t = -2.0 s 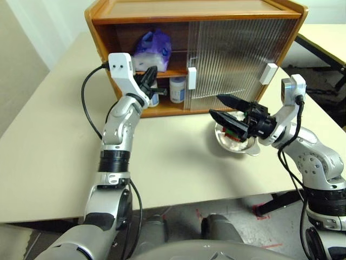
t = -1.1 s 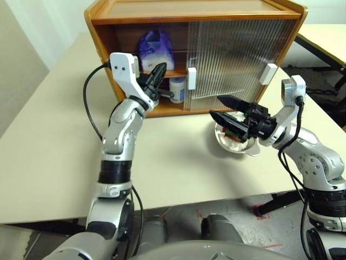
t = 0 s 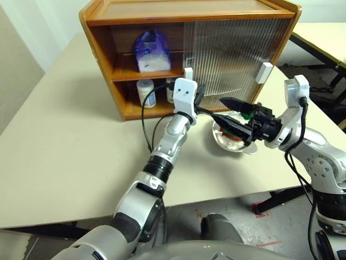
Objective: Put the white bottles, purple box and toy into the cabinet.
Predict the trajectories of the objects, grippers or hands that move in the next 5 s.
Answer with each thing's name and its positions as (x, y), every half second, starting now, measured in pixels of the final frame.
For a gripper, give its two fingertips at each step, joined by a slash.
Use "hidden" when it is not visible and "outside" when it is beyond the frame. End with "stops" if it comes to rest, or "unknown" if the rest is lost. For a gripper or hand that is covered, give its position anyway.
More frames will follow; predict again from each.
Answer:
ribbed sliding door with white handle: (226, 62) (221, 61) (220, 61) (218, 61) (210, 62) (196, 63) (180, 64) (164, 66) (147, 67) (150, 67) (153, 67)
left gripper: (201, 84)/(205, 85) (198, 79)/(202, 80) (192, 72)/(196, 73) (186, 75)/(189, 76) (179, 77)/(182, 78) (166, 78)/(169, 79) (150, 81)/(153, 81) (136, 81)/(139, 81) (121, 81)/(124, 81) (132, 80)/(138, 81) (164, 74)/(179, 82)

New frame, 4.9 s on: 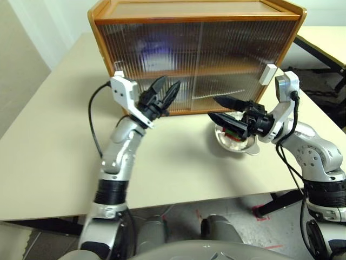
ribbed sliding door with white handle: (237, 63) (237, 63) (236, 62) (235, 62) (233, 62) (218, 63) (192, 64) (172, 65) (166, 66) (165, 66) (162, 66)
left gripper: (167, 75)/(180, 81) (156, 71)/(176, 86) (164, 74)/(182, 91) (162, 77)/(180, 96) (161, 79)/(178, 99) (161, 79)/(178, 99) (160, 80)/(177, 99) (159, 80)/(176, 99) (160, 78)/(177, 97) (161, 79)/(178, 97) (163, 79)/(180, 97)
right gripper: (208, 113)/(213, 97) (232, 95)/(242, 85) (259, 79)/(261, 76) (276, 74)/(278, 71) (272, 75)/(274, 73) (252, 78)/(254, 76) (228, 82)/(230, 80) (209, 87)/(211, 85) (209, 85)/(210, 83) (222, 84)/(227, 80) (230, 100)/(240, 95)

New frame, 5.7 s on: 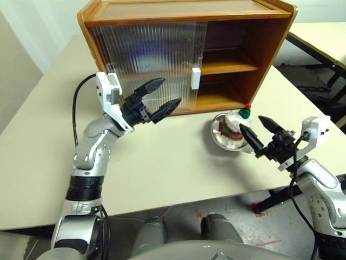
white plush toy in green sweater: (233, 128) (233, 128) (233, 128) (235, 115) (245, 68) (249, 51) (240, 46) (233, 45) (231, 45) (229, 48) (229, 48)
left gripper: (165, 79)/(182, 98) (164, 78)/(180, 98) (162, 77)/(179, 96) (162, 77)/(179, 96) (163, 77)/(179, 96) (162, 82)/(179, 100) (161, 86)/(178, 104) (159, 85)/(177, 103) (159, 84)/(177, 102) (161, 85)/(179, 103) (161, 86)/(179, 105)
right gripper: (240, 124)/(258, 116) (236, 133)/(253, 126) (232, 131)/(247, 125) (240, 117)/(244, 115) (250, 72)/(254, 69) (254, 54)/(258, 52) (245, 47)/(248, 45) (234, 49)/(246, 44) (229, 48)/(251, 39) (238, 38)/(260, 29) (251, 74)/(266, 70)

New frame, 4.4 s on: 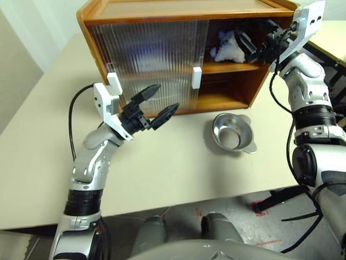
right gripper: (236, 30)/(258, 21) (247, 68)/(265, 63) (267, 99)/(270, 98) (259, 139)/(261, 126) (254, 147)/(257, 134) (252, 156)/(255, 141) (251, 159)/(256, 145) (250, 159)/(257, 146) (249, 160)/(256, 147) (246, 157)/(253, 144) (241, 157)/(247, 144)

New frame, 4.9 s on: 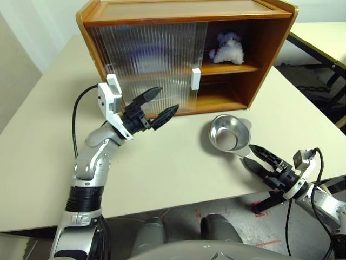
purple tissue pack: (149, 53) (149, 53) (149, 53) (149, 53) (149, 53) (149, 53) (151, 53) (158, 52) stops
ribbed sliding door with white handle: (144, 67) (144, 67) (144, 67) (144, 67) (144, 67) (144, 67) (148, 67) (154, 67) stops
ribbed sliding door with white handle: (158, 66) (158, 66) (158, 66) (158, 66) (159, 66) (159, 66) (162, 66) (169, 66) stops
white plush toy in green sweater: (228, 49) (228, 49) (228, 49) (228, 49) (228, 49) (229, 49) (232, 49) (239, 50) stops
steel bowl: (230, 134) (230, 134) (223, 117) (217, 99) (221, 93) (225, 93) (230, 90) (227, 88) stops
left gripper: (162, 87)/(179, 105) (161, 87)/(178, 105) (160, 87)/(177, 104) (160, 86)/(176, 104) (158, 85)/(176, 103) (156, 83)/(174, 101) (154, 83)/(172, 101) (151, 85)/(170, 103) (148, 87)/(167, 105) stops
right gripper: (242, 158)/(249, 145) (237, 154)/(240, 142) (229, 134)/(232, 126) (222, 114)/(223, 109) (225, 106)/(226, 102) (227, 104)/(229, 100) (231, 100)/(232, 96) (227, 96)/(229, 92) (227, 97)/(229, 93) (226, 98)/(228, 92) (223, 100)/(228, 92)

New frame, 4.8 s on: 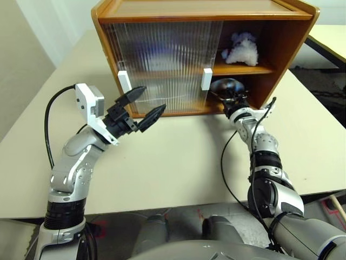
ribbed sliding door with white handle: (170, 66) (169, 66) (167, 66) (167, 66) (169, 66) (169, 66) (171, 65) (183, 65) (196, 64) (209, 64) (225, 63)
left gripper: (146, 86)/(166, 104) (150, 85)/(169, 103) (153, 84)/(172, 102) (155, 84)/(174, 102) stops
right gripper: (224, 99)/(229, 90) (221, 101)/(226, 94) (219, 102)/(223, 98) (208, 105)/(214, 100) (187, 104)/(194, 98) (188, 87)/(190, 86) (196, 79)/(198, 78) (207, 78)/(210, 76) (219, 78)/(222, 77) (231, 80)/(234, 79) (246, 80)/(249, 79)

